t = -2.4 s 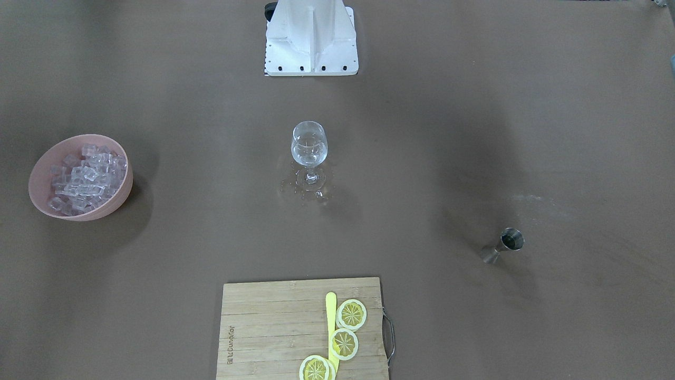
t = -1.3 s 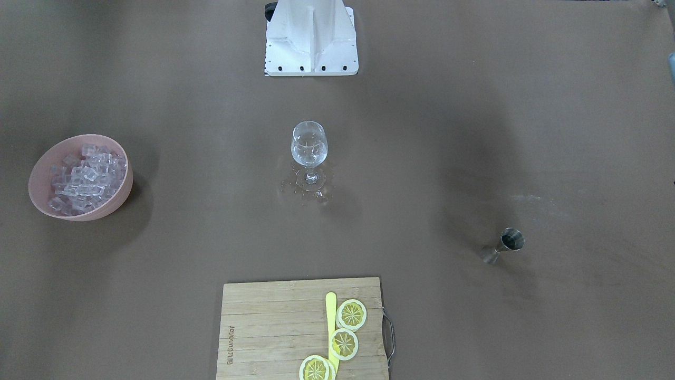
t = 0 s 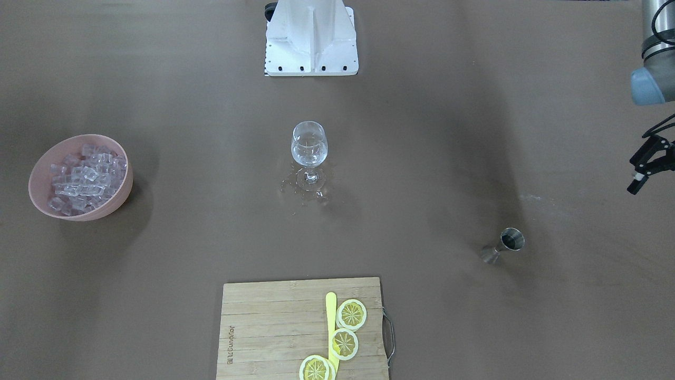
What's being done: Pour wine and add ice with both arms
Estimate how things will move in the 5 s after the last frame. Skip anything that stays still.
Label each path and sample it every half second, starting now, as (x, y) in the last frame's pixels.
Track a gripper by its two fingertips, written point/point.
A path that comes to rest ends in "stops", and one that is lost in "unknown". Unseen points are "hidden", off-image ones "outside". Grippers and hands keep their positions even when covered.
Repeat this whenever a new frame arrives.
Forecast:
robot's left gripper: outside/(635, 194) (632, 222)/(588, 204) (593, 217)/(553, 199) (539, 223)/(502, 206) (528, 237)/(490, 221) (531, 247)/(492, 233) (530, 252)/(490, 238) (524, 254)/(485, 240) (519, 254)/(481, 240) (515, 255)/(479, 242) (506, 257)/(482, 249)

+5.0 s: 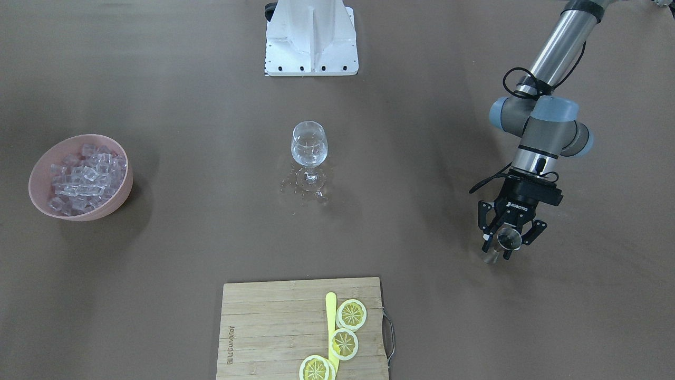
steel jigger: (503, 244) (492, 238) (474, 227) (439, 206) (407, 182) (380, 156) (375, 144) (358, 136) (339, 129) (330, 130) (330, 136)
robot's left gripper: (506, 257)/(482, 249) (490, 253)/(481, 249) (470, 238)/(461, 233) (449, 222)/(440, 215) (400, 203)/(392, 196) (377, 176)/(369, 168) (371, 166)/(363, 159) (358, 162)/(352, 157) (334, 143)/(330, 139) (331, 147)/(328, 144) (325, 149)/(323, 148)

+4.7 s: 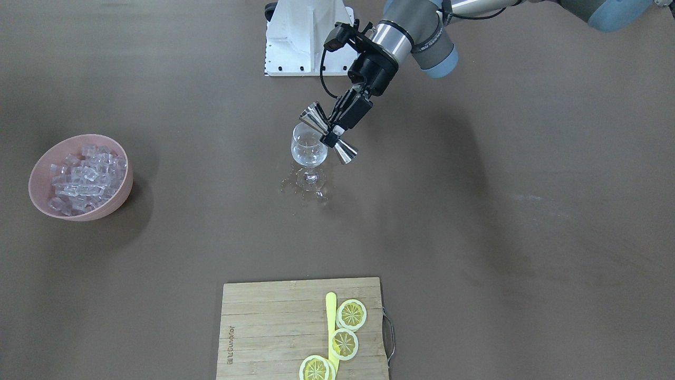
steel jigger: (328, 133) (331, 138) (334, 144) (337, 148) (339, 149) (340, 149) (335, 145) (369, 160) (429, 188) (489, 216) (532, 237)
robot's left gripper: (327, 147)/(325, 146) (328, 154)/(326, 153) (333, 160)/(332, 160) (333, 161)/(333, 161) (337, 163)/(337, 164) (337, 162)/(339, 164) (333, 160)/(336, 163) (329, 147)/(329, 150) (377, 163)/(370, 161) (484, 225)/(472, 224) (537, 259)/(526, 258)

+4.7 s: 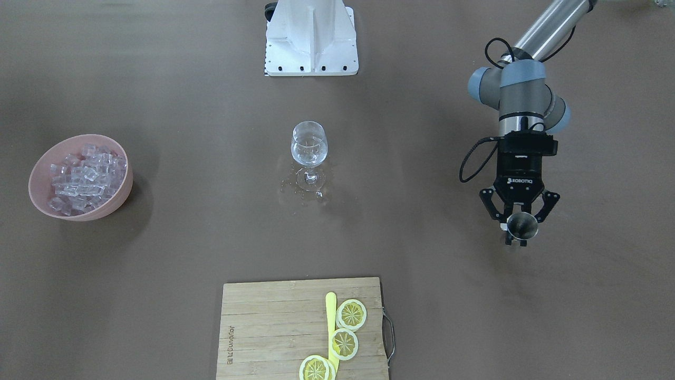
steel jigger: (518, 229) (545, 244) (572, 259) (592, 270) (583, 265) (573, 259) (569, 256) stops
robot's left gripper: (518, 246)/(507, 245) (549, 266)/(539, 265) (580, 278)/(571, 279) (589, 277)/(581, 278) (578, 274)/(569, 275) (581, 271)/(560, 273) (586, 260)/(547, 262) (595, 235)/(557, 235) (575, 211)/(540, 205) (629, 203)/(595, 197) (672, 201)/(632, 193)
robot's right gripper: outside (2, 151)/outside (18, 150)/outside (21, 149)/outside (22, 148)/outside (23, 146)/outside (23, 147)/outside (23, 146)/outside (23, 146)/outside (26, 150)/outside (82, 152)/(37, 155)

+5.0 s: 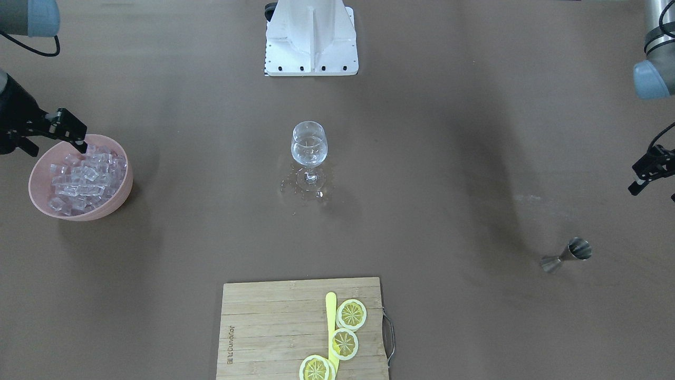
clear ice cube: (91, 174) (91, 174) (91, 174) (91, 174) (109, 168) (160, 151) (210, 134) (261, 123) (304, 126) (306, 136) (308, 146)
robot's left gripper: (672, 201)/(632, 193) outside/(638, 197) outside/(639, 201) outside/(646, 201) outside/(648, 200) outside/(649, 200) outside/(650, 199) outside/(656, 200) outside/(668, 200) outside/(672, 201) outside
robot's right gripper: (84, 152)/(39, 155) (104, 160)/(66, 162) (104, 170)/(76, 171) (101, 172)/(79, 172) (99, 173)/(85, 173) (114, 167)/(98, 168) (209, 137)/(193, 136) (291, 127)/(276, 127) (314, 131)/(299, 131) (320, 136)/(288, 135) (238, 160)/(192, 163)

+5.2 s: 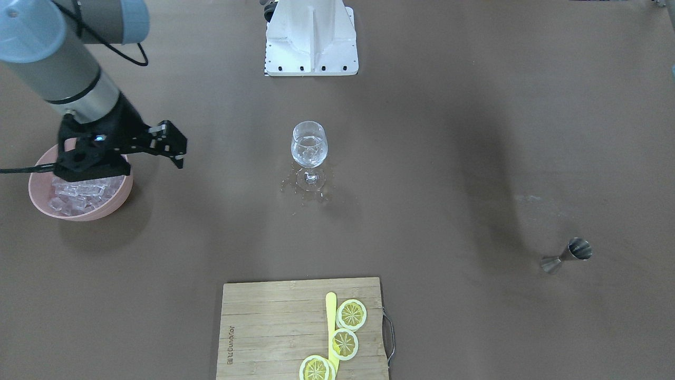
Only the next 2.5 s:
robot's right gripper: (189, 168)/(141, 174) (45, 177)/outside outside outside outside outside

